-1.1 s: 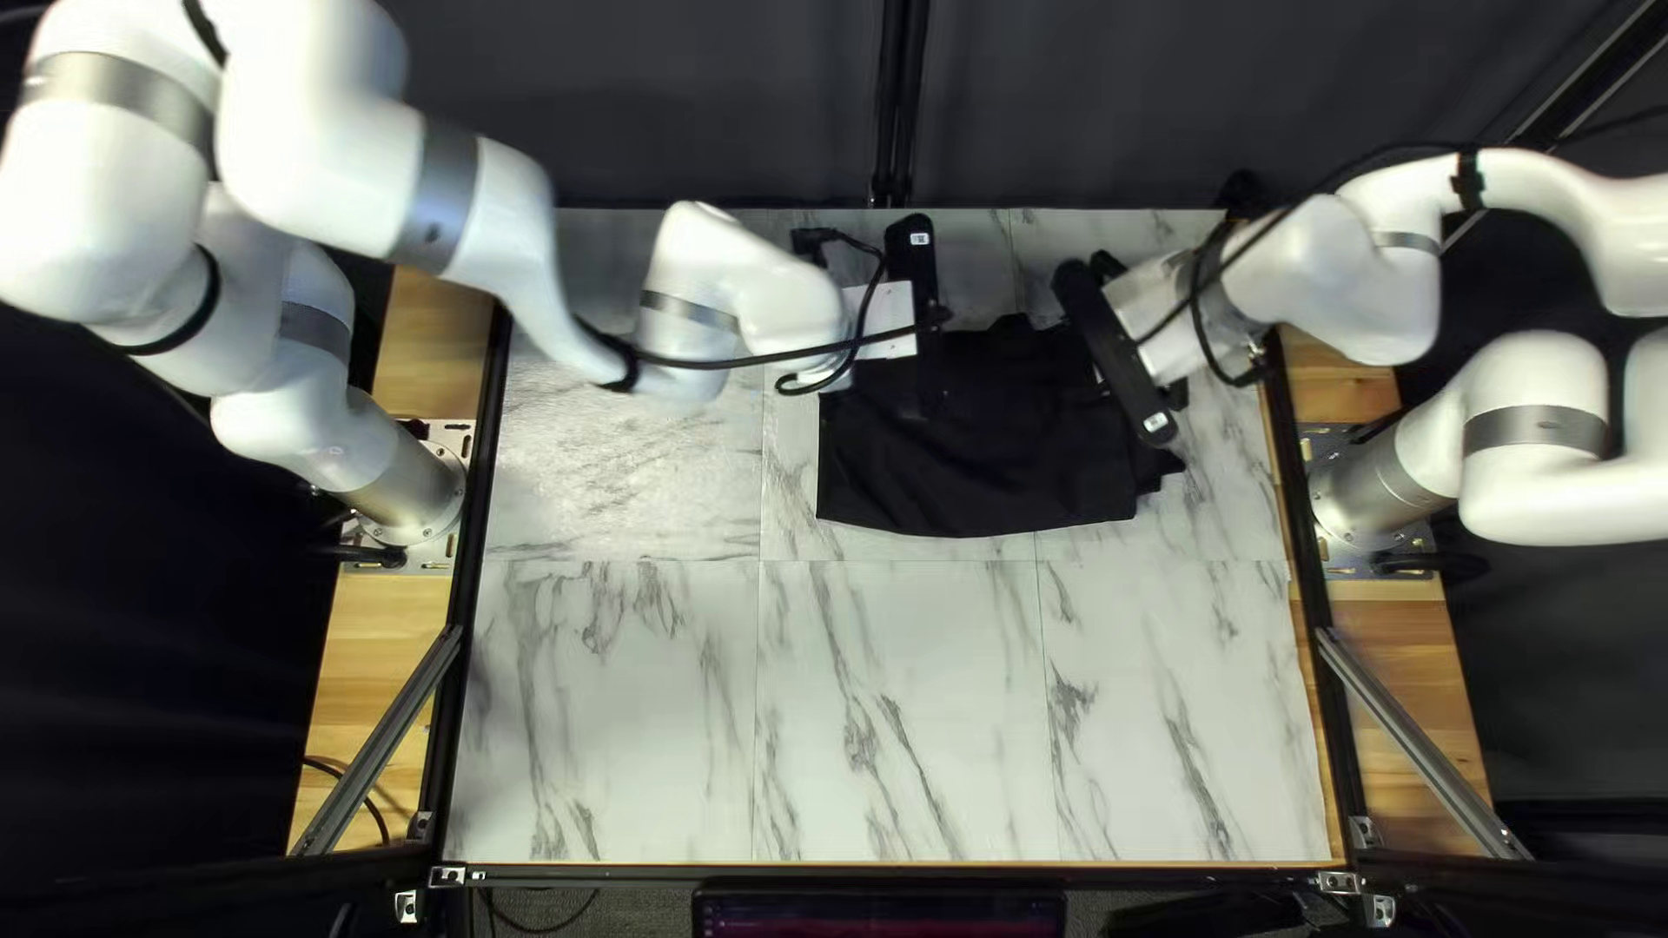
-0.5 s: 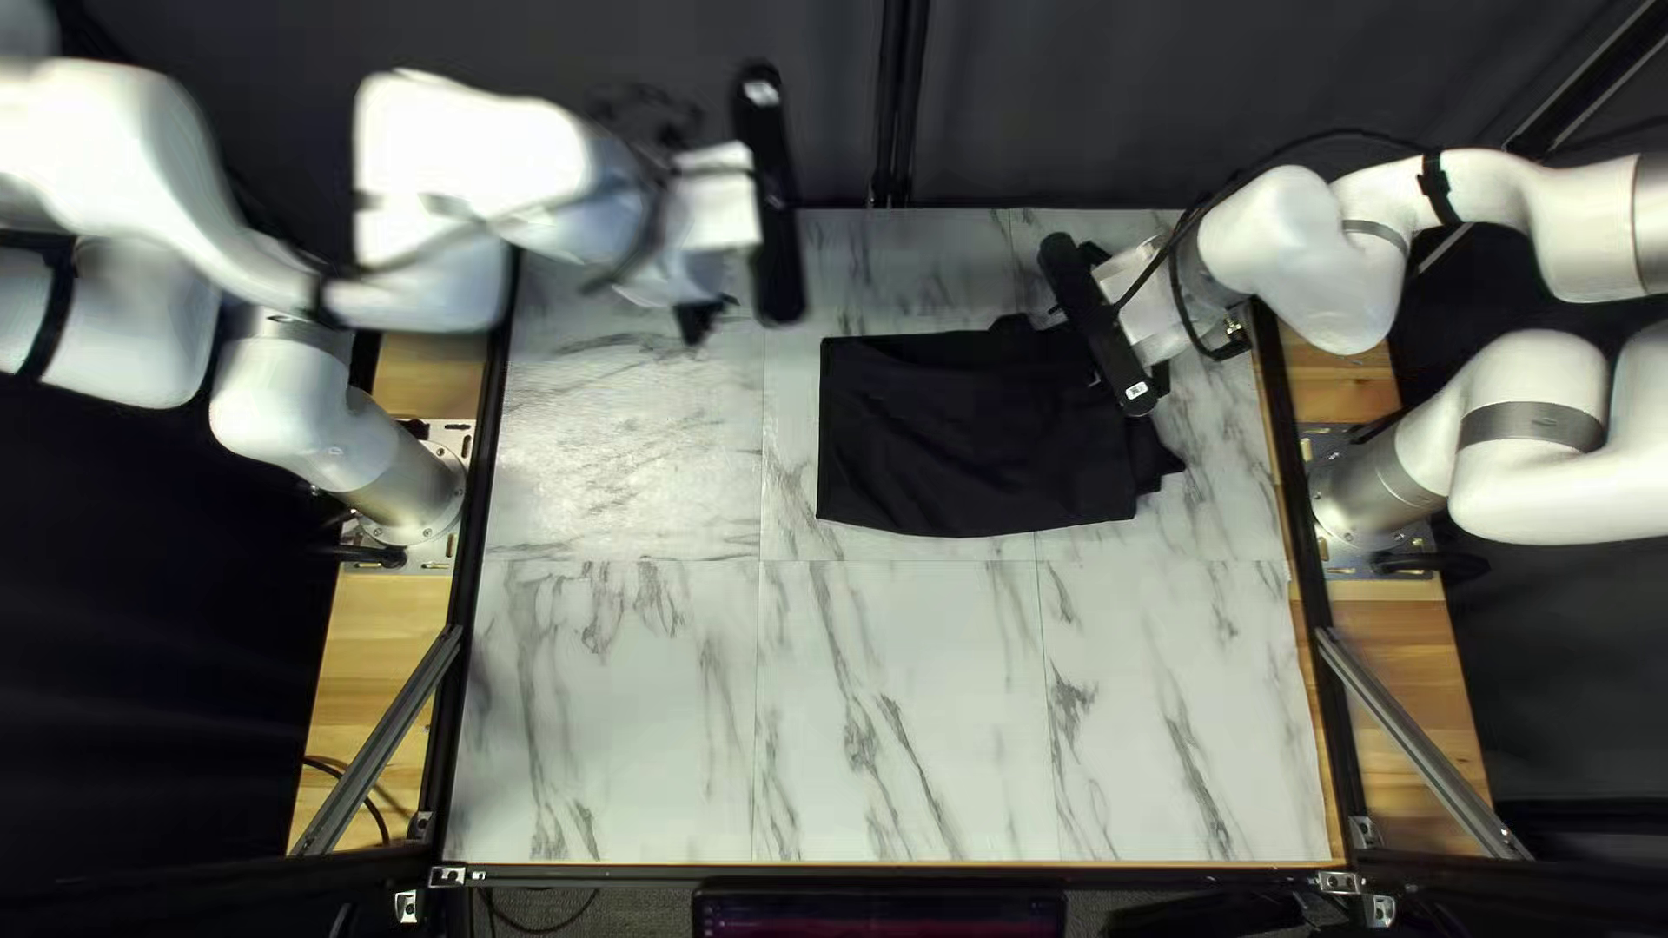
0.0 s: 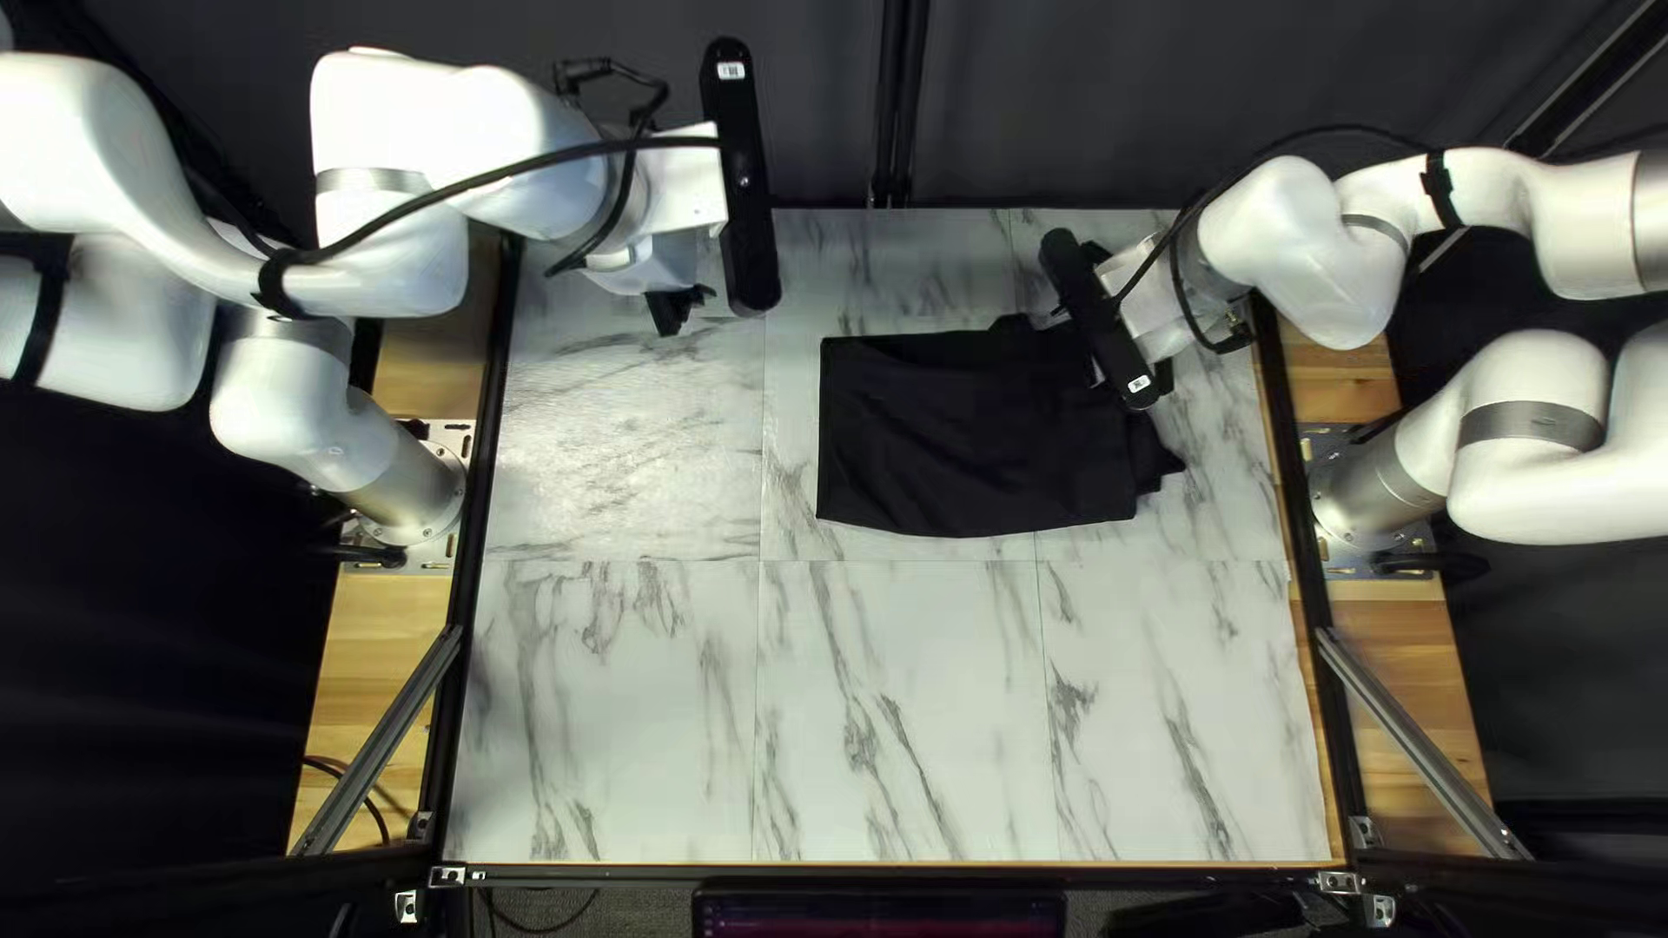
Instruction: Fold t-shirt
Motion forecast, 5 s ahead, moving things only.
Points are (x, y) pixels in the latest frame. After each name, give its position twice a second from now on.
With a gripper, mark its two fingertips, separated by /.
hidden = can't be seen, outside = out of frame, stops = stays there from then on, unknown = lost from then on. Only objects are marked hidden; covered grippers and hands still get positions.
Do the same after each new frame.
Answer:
right gripper: (1069, 391)/(1032, 326) (1071, 393)/(1037, 328) (1071, 396)/(1047, 331) (1069, 386)/(1053, 341) (1062, 369)/(1057, 352) (1063, 348)/(1061, 338) (1062, 346)/(1056, 321) (1048, 367)/(1034, 313) (1021, 372)/(1003, 313) (1001, 387)/(983, 327) (987, 382)/(967, 322)

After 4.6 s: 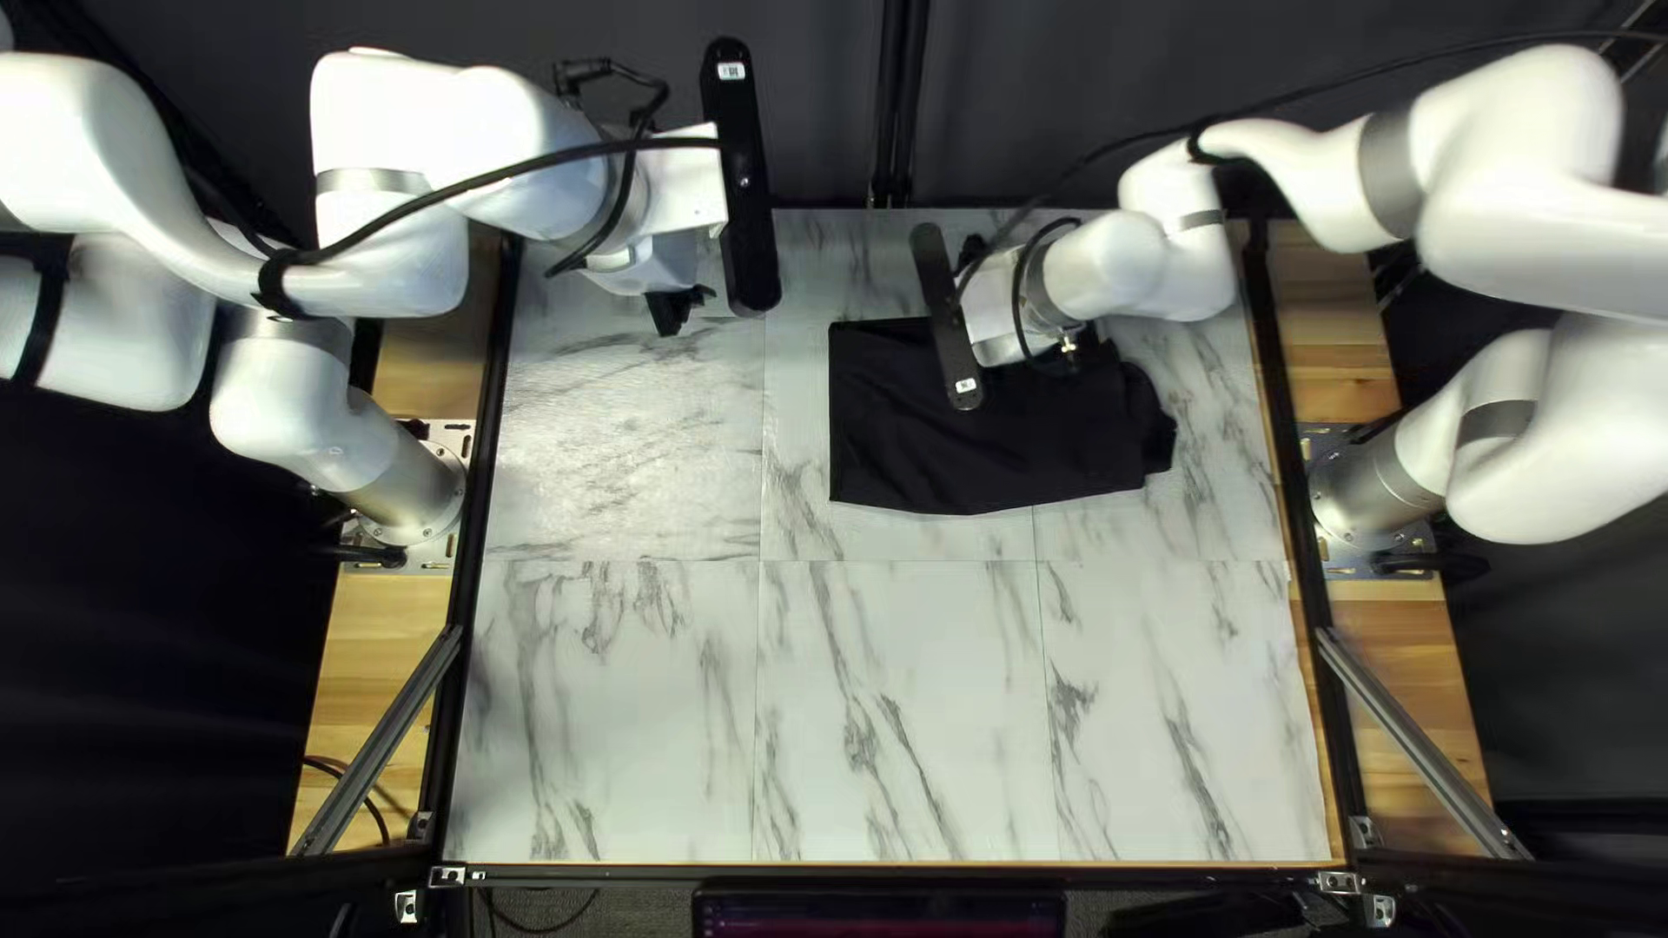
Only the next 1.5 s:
right gripper: (996, 391)/(977, 331) (983, 378)/(962, 318) (1003, 373)/(985, 313) (1092, 349)/(1064, 287)

